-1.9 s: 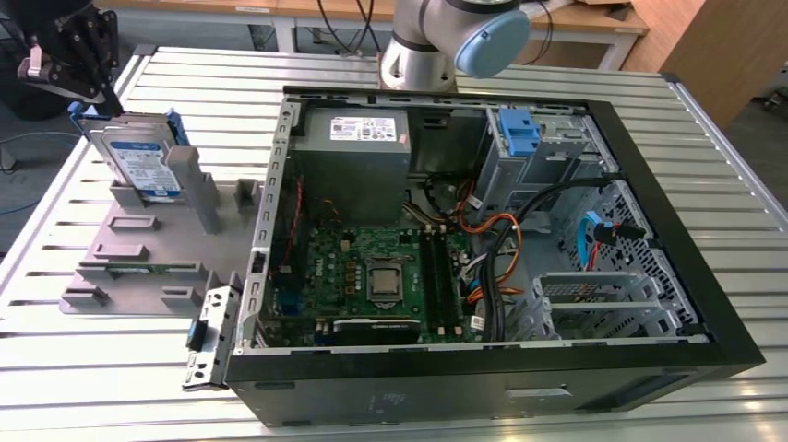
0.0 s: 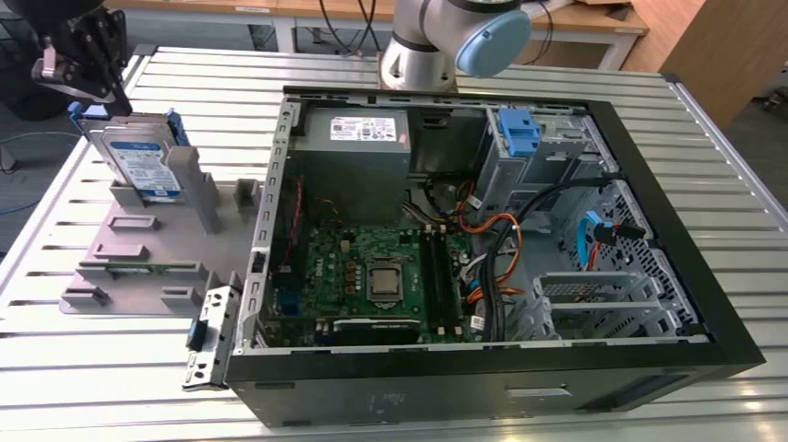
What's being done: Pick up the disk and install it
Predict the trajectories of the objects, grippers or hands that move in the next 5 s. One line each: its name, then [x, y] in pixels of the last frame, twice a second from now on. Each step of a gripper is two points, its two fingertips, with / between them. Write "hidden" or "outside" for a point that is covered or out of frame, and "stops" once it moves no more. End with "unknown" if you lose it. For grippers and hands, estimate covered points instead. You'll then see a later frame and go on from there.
gripper: [124, 113]/[124, 113] [125, 113]/[124, 114] [125, 113]/[125, 113] [125, 112]/[125, 113] [125, 112]/[125, 112] [125, 112]/[125, 112] [125, 112]/[124, 112] [127, 108]/[122, 117] [130, 102]/[118, 121] [132, 97]/[115, 124] [133, 100]/[116, 128]

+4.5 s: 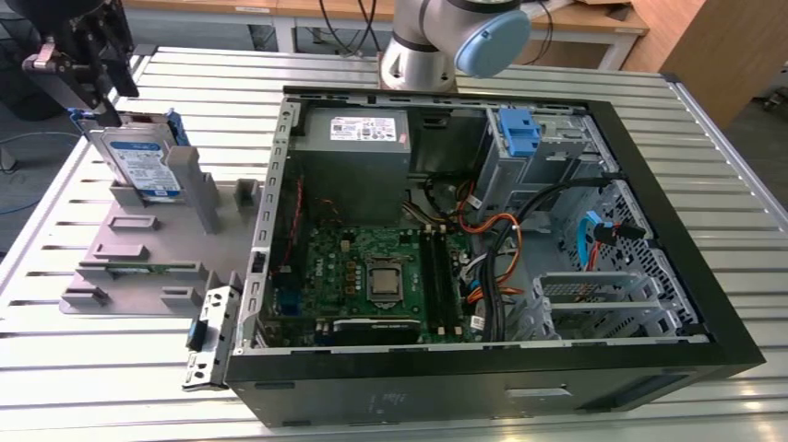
gripper: [132, 97]/[115, 124] [133, 100]/[116, 128] [135, 106]/[119, 134] [138, 112]/[123, 140] [141, 117]/[126, 145] stops

